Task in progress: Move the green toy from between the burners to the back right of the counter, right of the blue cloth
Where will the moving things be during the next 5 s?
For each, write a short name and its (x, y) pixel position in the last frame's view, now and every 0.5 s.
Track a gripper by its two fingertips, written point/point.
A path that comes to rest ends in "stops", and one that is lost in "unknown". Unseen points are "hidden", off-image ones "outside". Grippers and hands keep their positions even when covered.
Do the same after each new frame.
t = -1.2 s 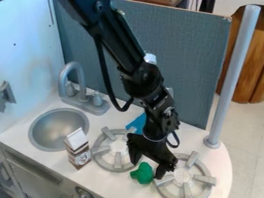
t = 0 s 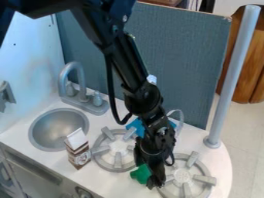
green toy broccoli: (142, 173) (142, 173) (142, 173) (143, 173) (144, 172) (144, 171) (145, 169) (146, 167) (152, 160) (167, 144) (182, 128)
black robot gripper: (138, 165)/(151, 188) (139, 162)/(149, 182) (137, 158)/(145, 178) (132, 159)/(139, 179) (128, 161)/(135, 182) (130, 164)/(137, 184) (133, 165)/(139, 184) (135, 165)/(141, 182) (140, 160)/(147, 177) (155, 144)/(163, 160) (170, 129)/(179, 143)

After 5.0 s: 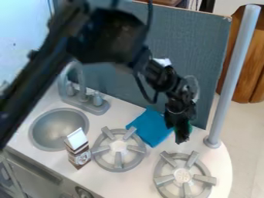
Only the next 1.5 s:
green toy broccoli: (182, 128) (185, 129) (192, 130) (197, 129)
black robot gripper: (170, 129)/(179, 143) (173, 131)/(182, 145) (175, 134)/(185, 148) (165, 131)/(176, 147)

